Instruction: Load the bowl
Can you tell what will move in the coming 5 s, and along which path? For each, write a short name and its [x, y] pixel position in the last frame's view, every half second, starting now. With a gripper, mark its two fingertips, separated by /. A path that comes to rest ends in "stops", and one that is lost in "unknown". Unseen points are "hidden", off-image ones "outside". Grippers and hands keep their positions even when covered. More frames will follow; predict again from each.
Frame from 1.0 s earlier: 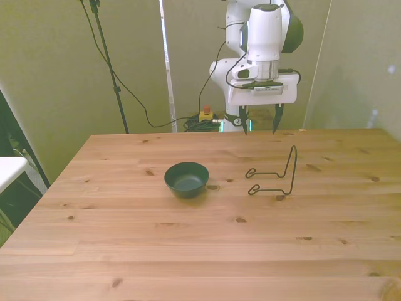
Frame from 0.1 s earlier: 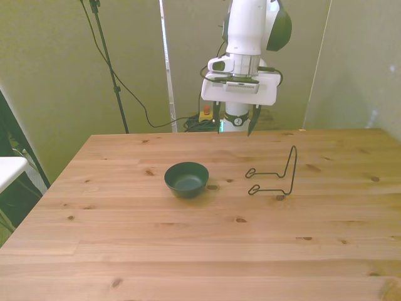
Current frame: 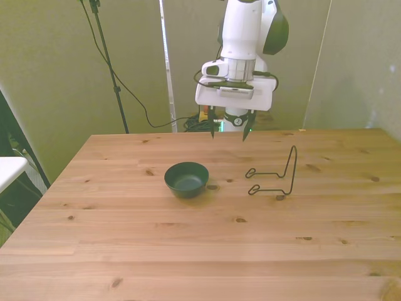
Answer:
dark green bowl: [187, 180] [187, 180] [187, 180] [187, 180] [187, 180] [187, 180] [189, 181] [205, 163] [222, 146] [237, 132] [245, 130]
gripper: [216, 135]/[243, 138] [203, 152]/[231, 156] [188, 165]/[217, 171] [193, 175]/[222, 180] [195, 182]/[223, 187] [199, 182]/[227, 187] [204, 182]/[224, 185] [213, 183]/[218, 184] [225, 174]/[225, 174] [257, 113]/[257, 113] [258, 112]/[258, 112]

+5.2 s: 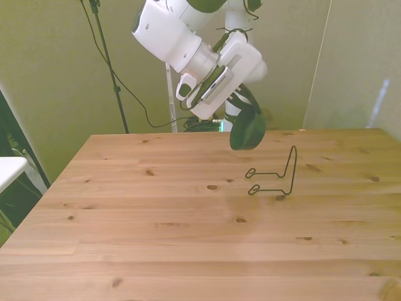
dark green bowl: [247, 130] [260, 136] [268, 144] [268, 152] [270, 157] [271, 162] [271, 160] [271, 159] [275, 162] [274, 164] [273, 167]
gripper: [260, 112]/[260, 112] [271, 118]/[271, 118] [280, 126]/[280, 126] [280, 136]/[280, 136] [283, 144]/[283, 144] [285, 149]/[285, 149] [283, 145]/[283, 145] [281, 143]/[281, 143] [286, 144]/[286, 144] [284, 151]/[284, 151] [282, 154]/[282, 154]

